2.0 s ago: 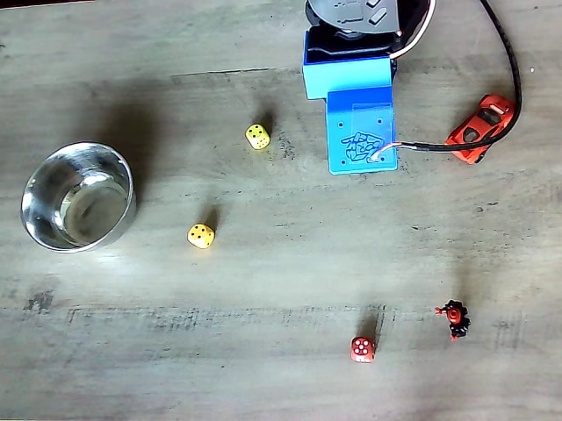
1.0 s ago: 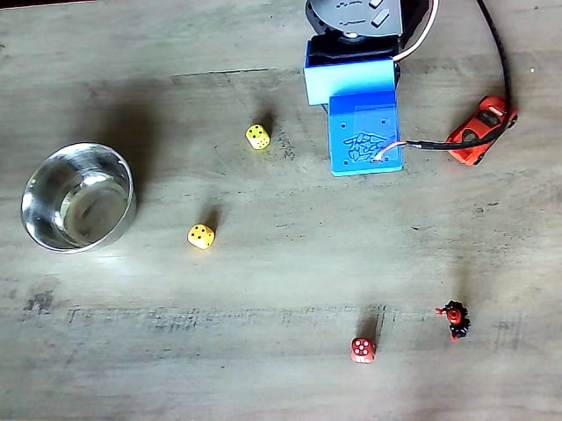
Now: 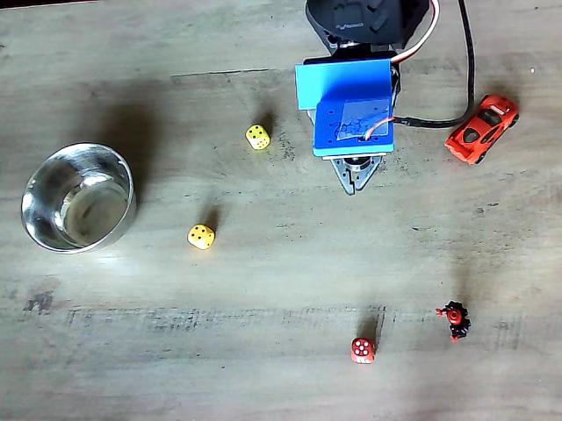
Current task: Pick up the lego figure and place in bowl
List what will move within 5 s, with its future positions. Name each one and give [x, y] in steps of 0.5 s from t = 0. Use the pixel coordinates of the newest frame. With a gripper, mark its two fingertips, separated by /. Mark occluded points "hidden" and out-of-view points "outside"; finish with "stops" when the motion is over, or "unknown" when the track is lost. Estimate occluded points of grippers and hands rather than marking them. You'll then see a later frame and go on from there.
robot gripper: [350, 194]/[357, 190] [348, 216]/[355, 212] [362, 229]/[370, 225] [392, 241]/[400, 236] [401, 258]/[409, 254] [404, 272]/[412, 267] [406, 281]/[418, 275] [404, 286]/[437, 278] [403, 291]/[457, 281] [406, 301]/[475, 287] [409, 321]/[479, 308]

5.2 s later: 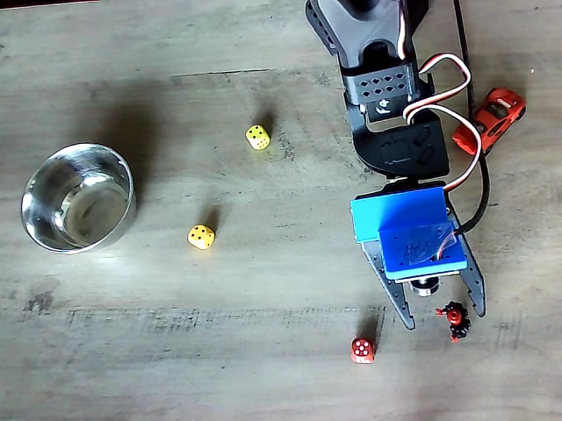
red and black lego figure: [455, 320] [455, 320] [455, 320] [455, 320] [451, 321] [436, 325] hidden hidden hidden hidden hidden
red toy car: [489, 123] [493, 119] [498, 114] stops
robot gripper: [411, 329]/[481, 316] [412, 332]/[482, 319] [419, 343]/[487, 330] [428, 351]/[494, 338] [427, 351]/[481, 342] [427, 351]/[458, 346] [427, 351]/[445, 346] [427, 351]/[443, 346] [427, 352]/[440, 347] [427, 353]/[436, 348] [424, 336]/[431, 332]

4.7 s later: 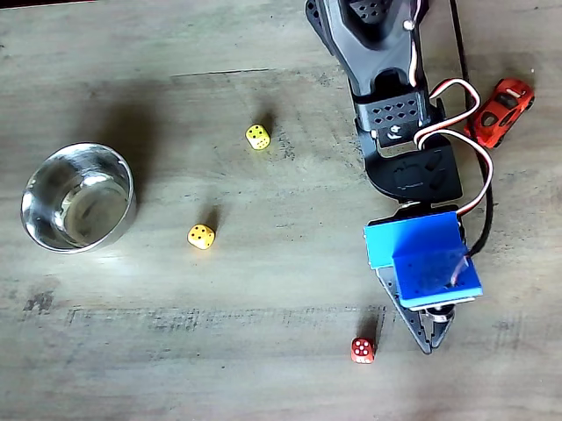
red and black lego figure: hidden hidden hidden [436, 295] [436, 295] hidden hidden hidden hidden hidden [189, 261]
red toy car: [499, 113] [500, 112] [502, 110] [503, 109] [503, 109] [517, 91] stops
robot gripper: [428, 353]/[435, 348] [421, 325]/[429, 321] [415, 297]/[424, 293] [409, 268]/[418, 266] [409, 268]/[472, 259] [416, 296]/[478, 287] [417, 298]/[465, 291] [418, 300]/[453, 296] [411, 301]/[435, 298] [349, 298]/[373, 300] [188, 263]/[211, 278]

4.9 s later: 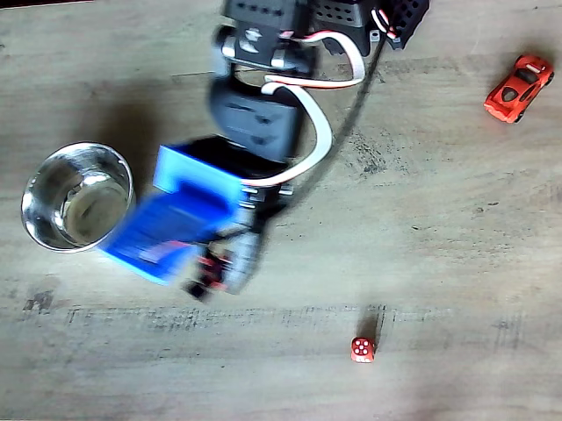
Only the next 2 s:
red and black lego figure: [207, 275] [118, 205] [71, 170] [86, 184] [100, 199]
robot gripper: [205, 277]/[230, 291] [117, 207]/[135, 224] [63, 167]/[75, 189] [62, 173]/[71, 204] [62, 179]/[66, 219]

